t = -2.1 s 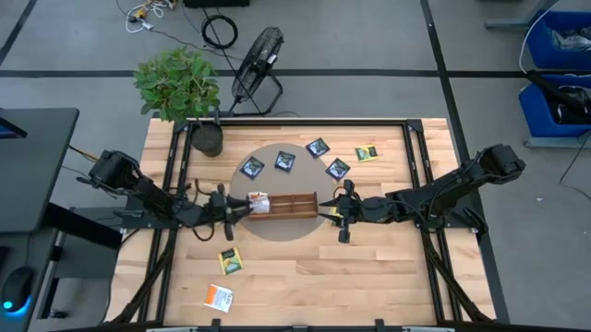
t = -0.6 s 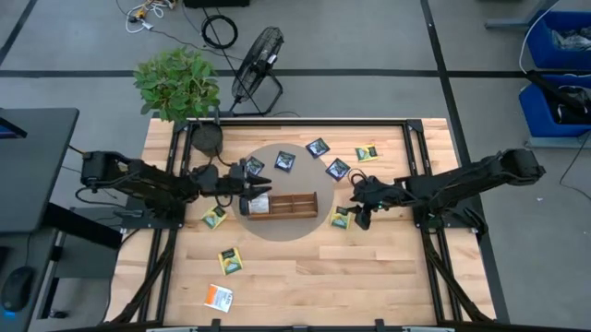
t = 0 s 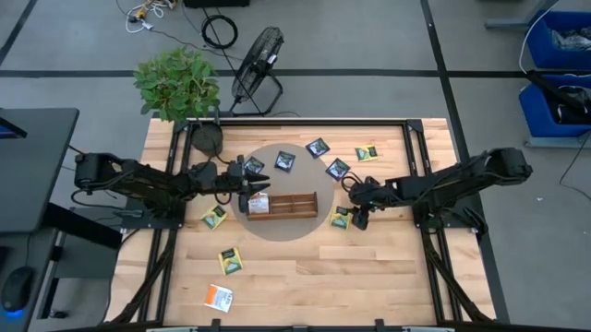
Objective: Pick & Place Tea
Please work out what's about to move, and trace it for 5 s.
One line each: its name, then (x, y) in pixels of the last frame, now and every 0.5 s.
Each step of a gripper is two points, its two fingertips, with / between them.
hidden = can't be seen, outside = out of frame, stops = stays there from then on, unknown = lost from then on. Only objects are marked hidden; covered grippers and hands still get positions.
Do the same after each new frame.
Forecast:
yellow-green tea bag: (341, 218) (341, 217) (342, 216) (342, 215) (342, 214) (343, 213) (344, 211) (341, 196) (324, 188) (309, 189) (303, 193)
robot's right gripper: (347, 211)/(350, 201) (347, 217)/(349, 207) (348, 215)/(351, 206) (348, 210)/(351, 199) (345, 213)/(347, 203) (347, 211)/(348, 208) (347, 207)/(347, 207) (346, 193)/(346, 193) (328, 183)/(328, 183) (314, 184)/(314, 184) (304, 190)/(304, 190)

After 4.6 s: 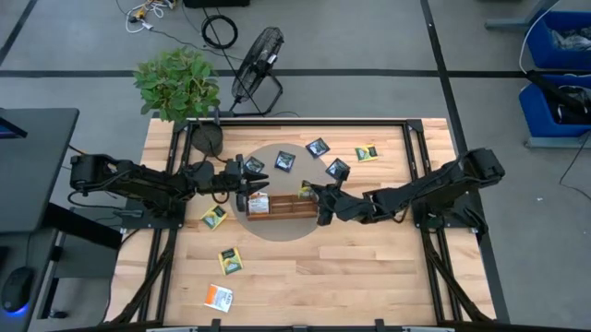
robot's right gripper: (311, 186)/(311, 186) (305, 189)/(305, 189) (306, 193)/(306, 193) (305, 191)/(306, 191) (305, 192)/(306, 189) (304, 195)/(307, 186) (305, 191)/(308, 182) (320, 178)/(325, 168) (336, 172)/(341, 163) (349, 168)/(354, 160) (359, 161)/(364, 155)

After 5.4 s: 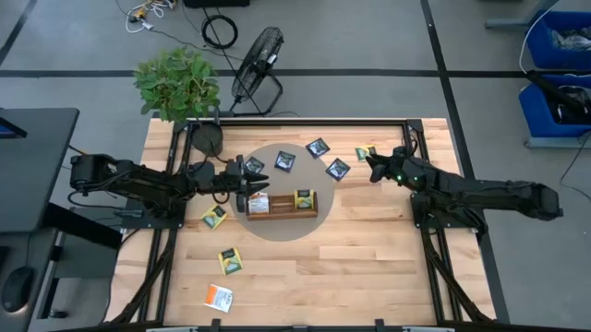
yellow-green tea bag: (367, 153) (367, 153) (367, 153) (367, 153) (366, 153) (363, 152) (361, 153) (361, 154) (360, 156) (359, 160) (358, 163)
robot's right gripper: (365, 157)/(371, 155) (371, 161)/(378, 161) (374, 161)/(384, 164) (373, 158)/(383, 162) (371, 155)/(380, 159) (367, 155)/(375, 158) (370, 158)/(371, 159) (371, 158)/(371, 158) (370, 153)/(370, 153) (366, 151)/(366, 151) (365, 158)/(365, 158)

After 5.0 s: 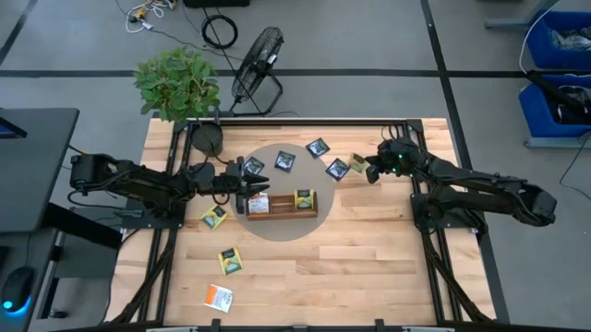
yellow-green tea bag: (358, 163) (357, 168) (353, 172) (351, 176) (348, 181) (343, 178) (328, 179) (312, 192) (305, 199) stops
robot's right gripper: (365, 158)/(365, 158) (363, 163)/(363, 163) (359, 168)/(359, 168) (359, 173)/(359, 173) (354, 176)/(354, 176) (349, 173)/(349, 173) (337, 176)/(337, 176) (316, 192)/(316, 192) (308, 198)/(308, 198) stops

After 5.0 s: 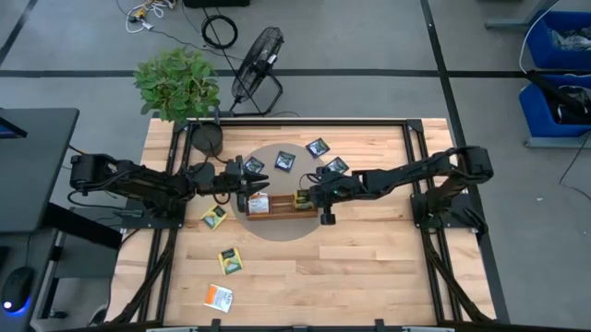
robot's left gripper: (269, 178)/(269, 184) (269, 178)/(269, 184) (269, 178)/(269, 184) (268, 189)/(268, 195) (270, 196)/(270, 202) (258, 231)/(257, 237) (239, 247)/(239, 254) (232, 241)/(233, 251) (231, 242)/(233, 255) (231, 245)/(232, 252) (237, 249)/(237, 249)
robot's right gripper: (306, 199)/(306, 199) (308, 197)/(308, 197) (307, 198)/(307, 191) (303, 206)/(303, 194) (307, 210)/(306, 199) (315, 214)/(314, 204) (315, 221)/(314, 210) stops

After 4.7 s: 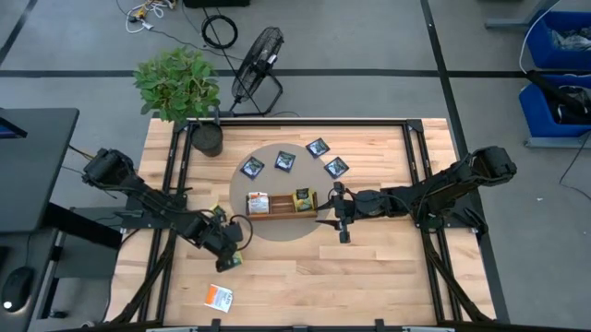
yellow-green tea bag: (232, 257) (242, 263) (258, 255) (265, 246) (272, 237) (280, 228) (280, 226) (280, 226) (281, 221) (288, 215) (297, 210)
robot's left gripper: (232, 247)/(232, 250) (242, 251)/(242, 251) (257, 246)/(257, 246) (270, 233)/(270, 233) (276, 220)/(276, 220) (276, 220)/(276, 220) (277, 218)/(277, 218) (277, 218)/(277, 218) (278, 218)/(278, 218) (279, 221)/(279, 221) (289, 228)/(289, 229)
robot's right gripper: (315, 222)/(314, 210) (316, 222)/(315, 211) (316, 224)/(315, 213) (312, 226)/(310, 215) (300, 222)/(299, 213) (286, 226)/(285, 215) (281, 226)/(280, 214) (281, 222)/(280, 213) (280, 221)/(280, 217) (281, 219)/(281, 219) (289, 218)/(289, 218)

